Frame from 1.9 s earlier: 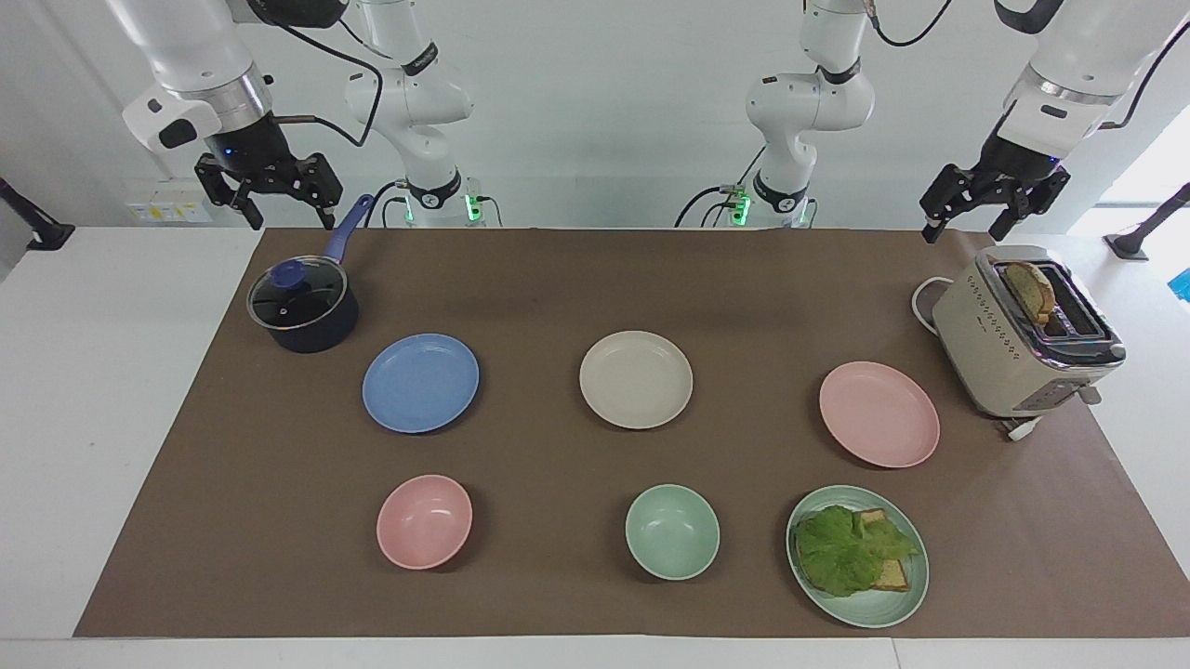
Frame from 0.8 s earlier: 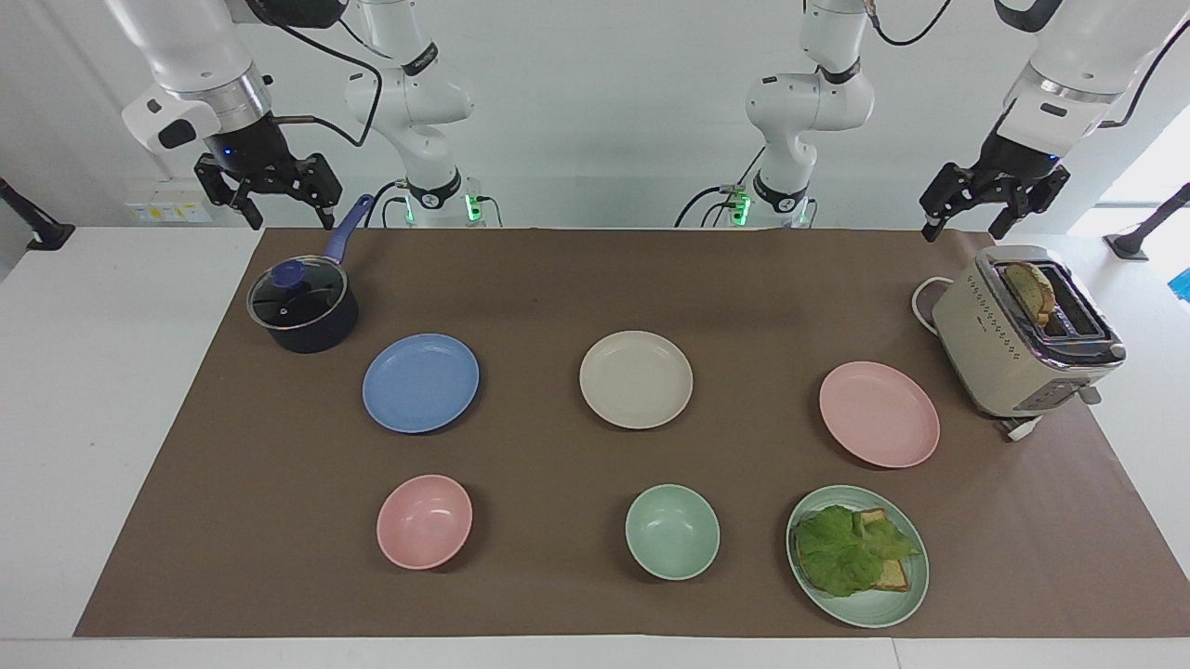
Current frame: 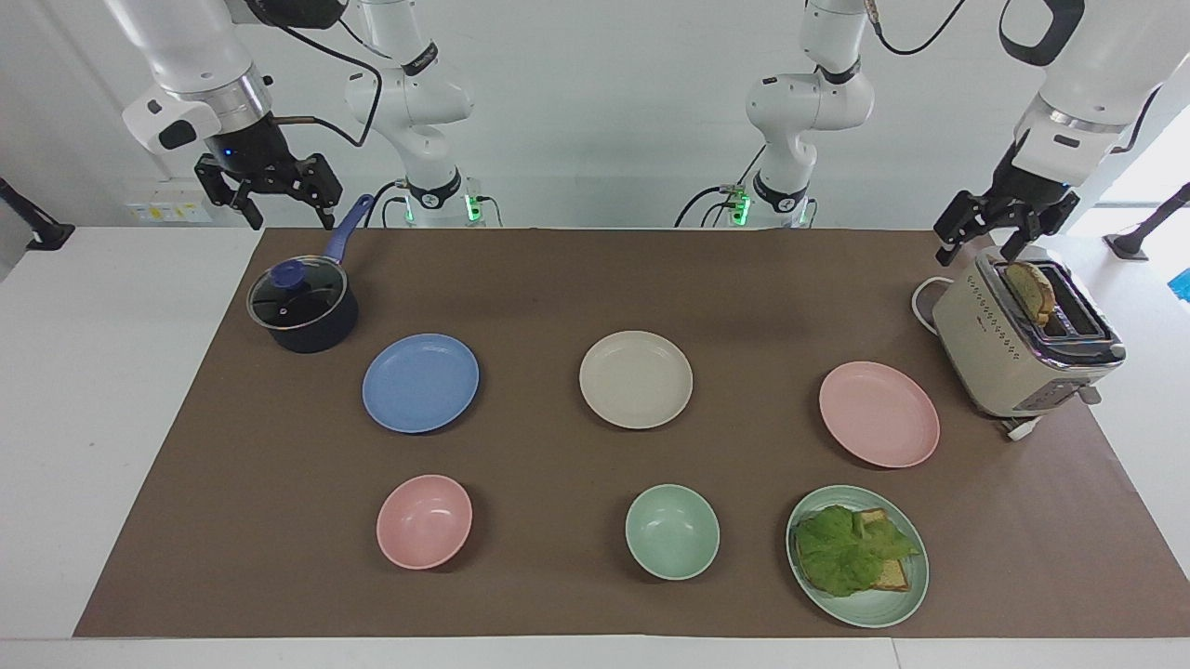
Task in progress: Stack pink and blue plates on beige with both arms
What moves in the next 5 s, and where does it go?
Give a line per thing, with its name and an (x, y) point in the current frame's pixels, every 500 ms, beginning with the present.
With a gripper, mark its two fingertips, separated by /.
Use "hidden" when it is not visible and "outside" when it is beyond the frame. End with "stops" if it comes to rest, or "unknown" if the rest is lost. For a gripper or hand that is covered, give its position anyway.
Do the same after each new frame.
pink plate: (880, 414) (880, 414) (880, 414) (880, 414) (879, 414) (878, 414) (870, 413) (853, 403) (818, 375) (753, 352) (681, 354)
robot's left gripper: (946, 259)/(1007, 254) (960, 335)/(1017, 329) (942, 390)/(997, 388) (926, 413)/(980, 412) (903, 422)/(954, 423) (898, 420)/(945, 422) (912, 421)/(924, 421) (908, 405)/(914, 406) (886, 365)/(889, 365) (803, 344)/(806, 345) (736, 349)/(739, 350)

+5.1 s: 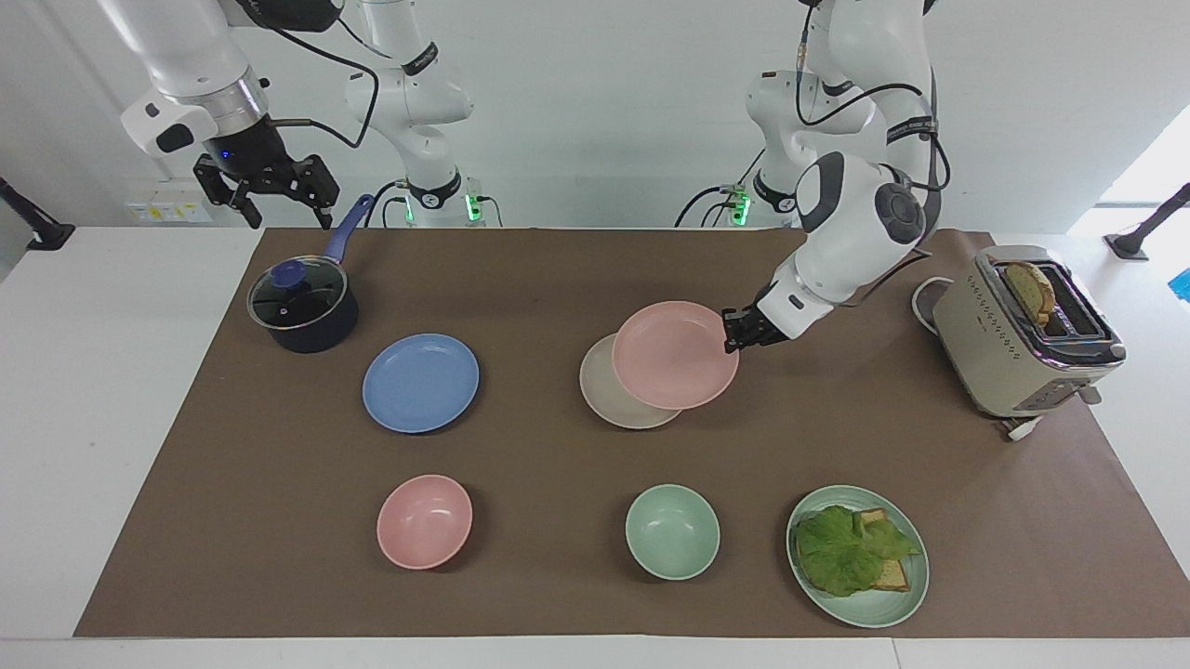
pink plate: (675, 355) (636, 362) (634, 366) (636, 377) stops
blue plate: (420, 383) (420, 383) (420, 383) (420, 383) (420, 383) (420, 383) (420, 383) (420, 383) (417, 373) (415, 329) (483, 322)
robot's left gripper: (729, 351)/(732, 351) (689, 357)/(692, 358) (684, 361)/(687, 361) (670, 361)/(709, 365) (742, 380)/(790, 380) (844, 366)/(898, 366) (891, 319)/(949, 319) (902, 261)/(964, 261) (904, 251)/(966, 250) stops
robot's right gripper: (259, 223)/(325, 224) (259, 223)/(325, 224) (260, 223)/(325, 224) (260, 223)/(326, 224) (286, 282)/(348, 282) (319, 345)/(373, 343) (340, 376)/(389, 372) (353, 380)/(381, 377) (365, 375)/(368, 374) (354, 332)/(357, 331) (422, 321)/(425, 321)

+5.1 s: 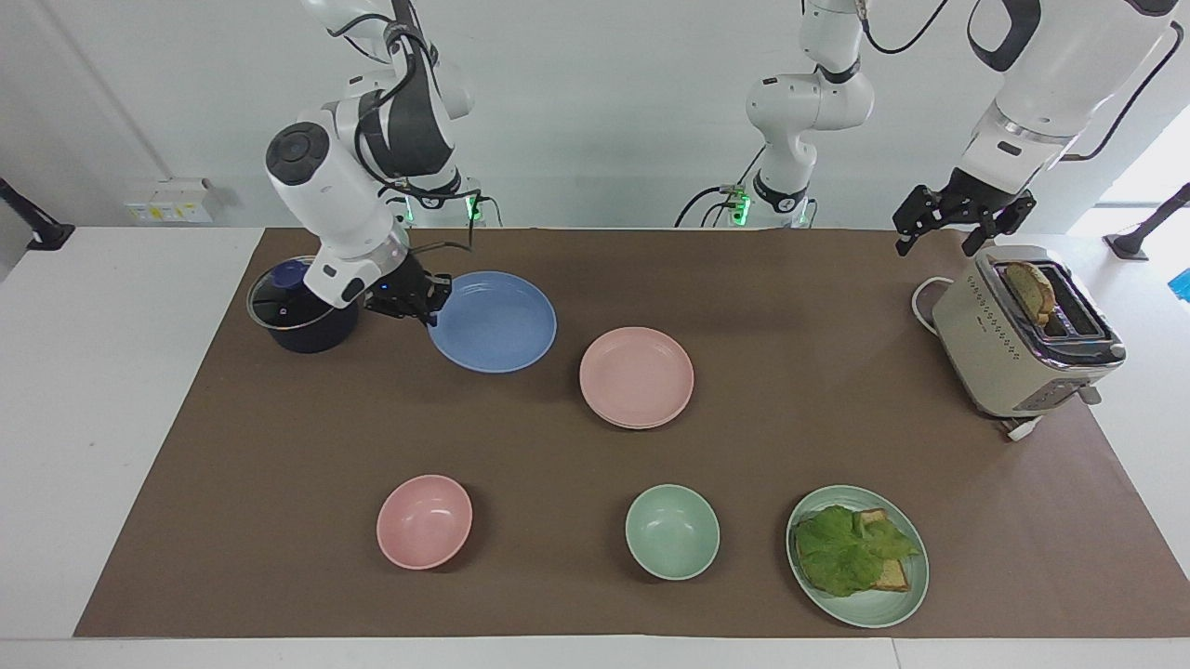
blue plate: (491, 322) (579, 347) (618, 356) (634, 362) (638, 362) (641, 366) (639, 367) (635, 370) (628, 369) (625, 369) (636, 374)
robot's right gripper: (431, 322)/(434, 322) (521, 339)/(524, 339) (569, 351)/(571, 351) (578, 357)/(580, 357) (581, 356)/(584, 356) (585, 362)/(587, 362) (583, 366)/(585, 366) (579, 370)/(581, 370) (573, 374)/(579, 373) (555, 374)/(598, 365) (549, 359)/(599, 349)

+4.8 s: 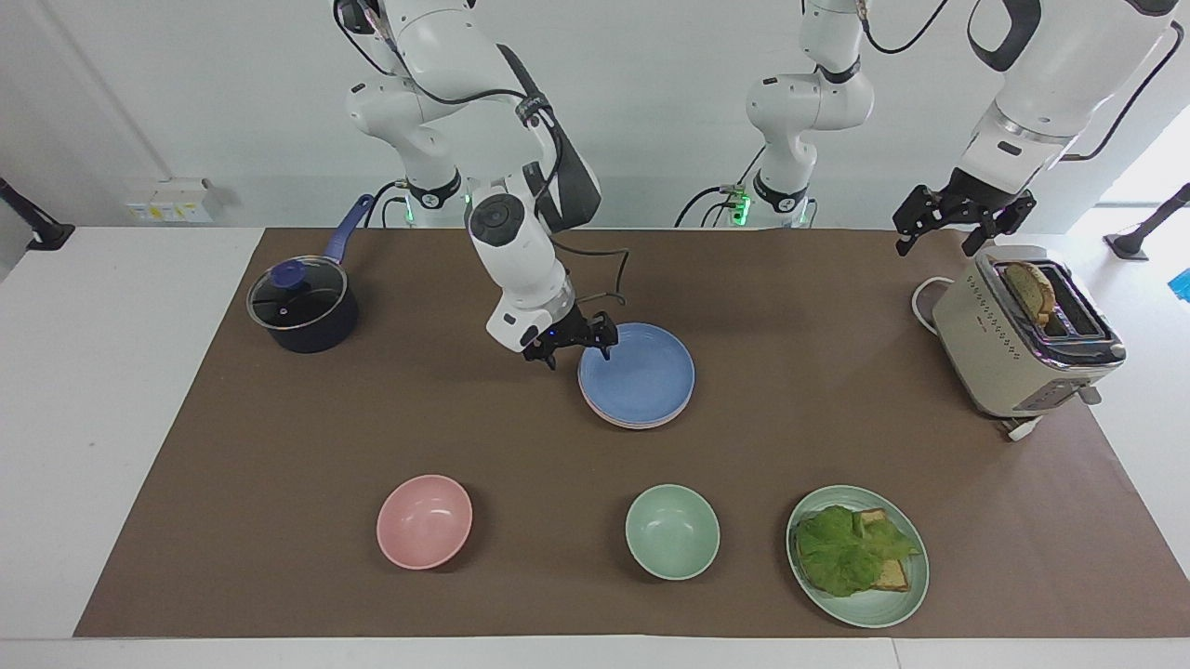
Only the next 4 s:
robot's right gripper: (555, 366)/(604, 357) (471, 353)/(527, 347) (370, 308)/(431, 309) (304, 267)/(365, 273) (263, 246)/(325, 253) (256, 205)/(321, 214) stops

